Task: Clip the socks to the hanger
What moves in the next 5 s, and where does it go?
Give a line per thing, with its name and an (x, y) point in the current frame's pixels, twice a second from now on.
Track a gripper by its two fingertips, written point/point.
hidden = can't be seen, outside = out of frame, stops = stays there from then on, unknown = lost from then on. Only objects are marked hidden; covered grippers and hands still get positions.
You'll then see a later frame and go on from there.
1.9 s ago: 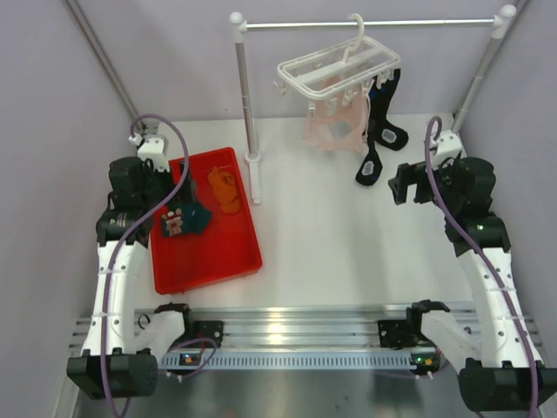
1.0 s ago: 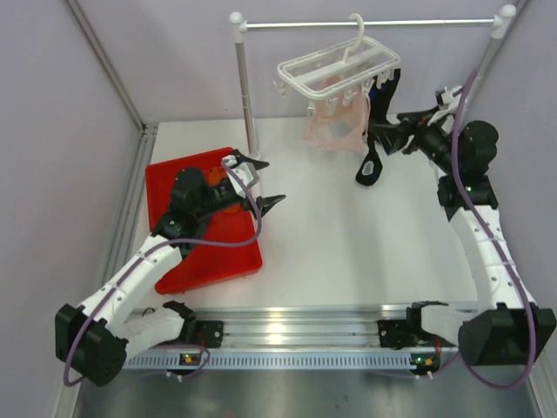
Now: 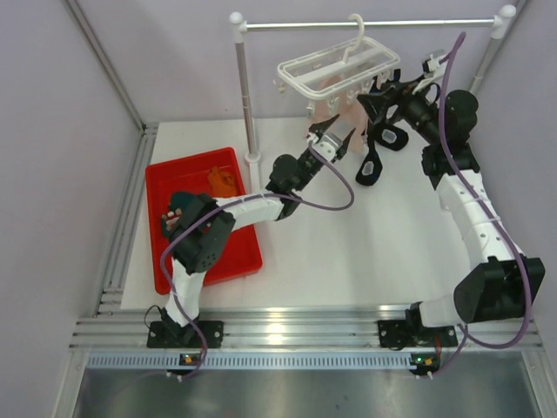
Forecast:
pale pink socks: (337, 118) (336, 117) (336, 117) (337, 117) (336, 117) (339, 114) (340, 127) (350, 128) (343, 124) (337, 119) (342, 122)
black sock with grey patch: (372, 141) (372, 141) (372, 141) (372, 141) (372, 141) (370, 141) (370, 149) (371, 152) (370, 151) (366, 149) (365, 147)
black sock with grey patch: (387, 113) (387, 113) (387, 113) (387, 113) (387, 113) (388, 113) (389, 122) (396, 131) (397, 133) (395, 134) (391, 132)
robot's left gripper: (340, 116)/(355, 128) (346, 111)/(362, 121) (346, 100)/(363, 109) (350, 92)/(365, 100) (347, 88)/(360, 94) (347, 93)/(352, 96) (344, 95)/(347, 100) (350, 94)/(351, 99) (345, 97)/(346, 103) (342, 99)/(343, 105) (340, 110)/(341, 116)
robot's right gripper: (360, 94)/(381, 86) (381, 94)/(403, 88) (378, 99)/(397, 93) (378, 99)/(397, 92) (378, 98)/(397, 92) (379, 97)/(396, 90) (373, 98)/(379, 90) (358, 104)/(364, 95) (358, 103)/(364, 91) (354, 98)/(360, 86) (352, 90)/(357, 81)

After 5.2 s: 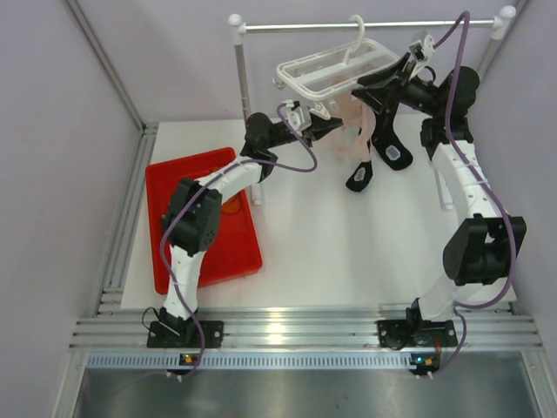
white clip hanger: (339, 68) (337, 66) (338, 67) (338, 68) (338, 67) (343, 64) (347, 64) (350, 64) (351, 64) (348, 64) (346, 64)
robot's left gripper: (341, 120)/(342, 122) (341, 106)/(347, 118) (340, 93)/(349, 105) (347, 92)/(355, 104) (350, 94)/(354, 101) (351, 93)/(357, 102) (354, 99)/(356, 102) (352, 103)/(353, 106) (353, 104)/(354, 107) (353, 105)/(354, 107) (321, 114)/(332, 129)
robot's right gripper: (351, 90)/(356, 81) (355, 92)/(361, 83) (366, 84)/(373, 76) (366, 86)/(373, 77) (366, 87)/(373, 78) (366, 88)/(373, 78) (366, 94)/(373, 84) (370, 99)/(379, 84) (361, 102)/(369, 90) (358, 91)/(361, 87) (353, 89)/(354, 88)

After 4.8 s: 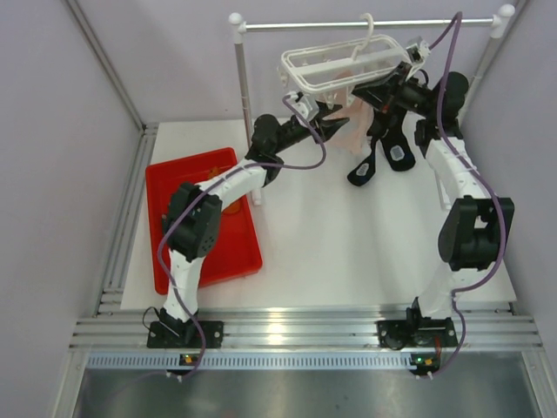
pale pink socks: (350, 118) (346, 121) (346, 120) (346, 121) (346, 120) (348, 116) (350, 117) (348, 122) (345, 128) stops
black sock with grey patch: (396, 129) (396, 130) (397, 131) (397, 132) (397, 132) (398, 133) (399, 134) (399, 138) (400, 145) (399, 149) (398, 149)
robot's left gripper: (342, 106)/(348, 117) (332, 119)/(344, 134) (339, 101)/(352, 114) (342, 86)/(353, 95) (343, 86)/(351, 93) (344, 91)/(350, 96) (341, 92)/(346, 98) (342, 95)/(346, 101) stops
robot's right gripper: (353, 89)/(353, 88) (350, 88)/(351, 87) (350, 87)/(352, 87) (349, 89)/(350, 89) (350, 89)/(351, 89) (346, 88)/(356, 88) (360, 78)/(368, 75) (352, 100)/(357, 94) (342, 104)/(348, 95) (337, 102)/(344, 93) (337, 113)/(347, 99)

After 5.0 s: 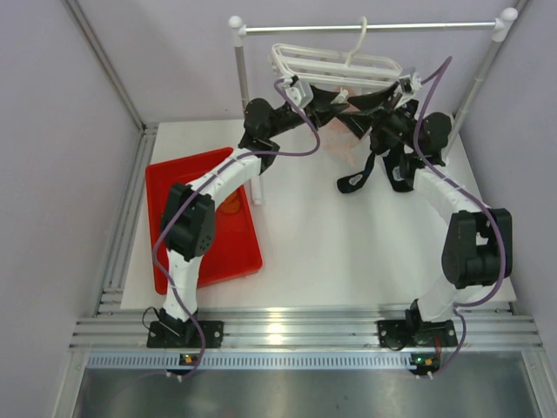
robot's left gripper: (346, 97)/(349, 103) (346, 97)/(349, 104) (347, 97)/(350, 104) (346, 96)/(349, 103) (347, 97)/(350, 104) (347, 98)/(350, 105) (347, 98)/(350, 107) (322, 134)/(330, 151) (215, 145)/(230, 150) (169, 202)/(182, 199) (166, 223)/(179, 219)
robot's right gripper: (337, 113)/(347, 99) (341, 110)/(355, 91) (336, 105)/(348, 88) (337, 100)/(347, 88) (338, 100)/(349, 90) (337, 99)/(346, 90) (339, 94)/(340, 93) (339, 90)/(339, 89) stops

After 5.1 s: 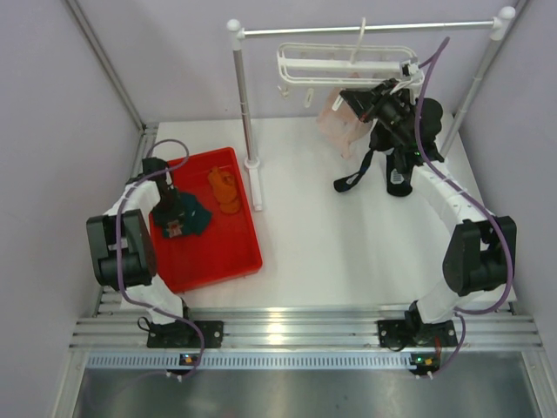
teal reindeer sock: (184, 212) (177, 206) (193, 167) (262, 144) (327, 125) (329, 126) (333, 121) (337, 119) (334, 125) (329, 130) (324, 128)
robot's left gripper: (168, 227)/(180, 223) (171, 213)/(171, 213) (190, 170)/(190, 170) (282, 145)/(282, 145) (321, 122)/(321, 122) (325, 121)/(325, 121) (328, 114)/(328, 114) (330, 112)/(330, 112) (324, 113)/(334, 123) (295, 103)/(309, 114) (297, 85)/(314, 95)

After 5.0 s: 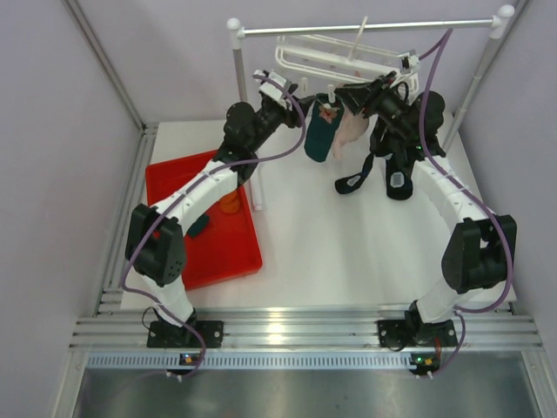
teal reindeer sock: (324, 128) (333, 127) (331, 130) (332, 132) (339, 132) (346, 132) (347, 133) (345, 134) (345, 131) (343, 133) (343, 135)
robot's left gripper: (298, 86)/(314, 96) (301, 82)/(308, 86) (313, 91)/(318, 96) (319, 93)/(322, 100) (322, 100)/(323, 107) (323, 102)/(324, 109) (322, 102)/(323, 108) (317, 107)/(325, 125) (323, 101)/(331, 119) (317, 101)/(324, 117) (320, 88)/(327, 103)
robot's right gripper: (335, 89)/(342, 86) (335, 89)/(342, 86) (339, 90)/(348, 85) (338, 105)/(342, 93) (329, 107)/(333, 95) (324, 107)/(328, 95) (323, 99)/(323, 99) (325, 96)/(325, 96) (331, 91)/(331, 91) stops

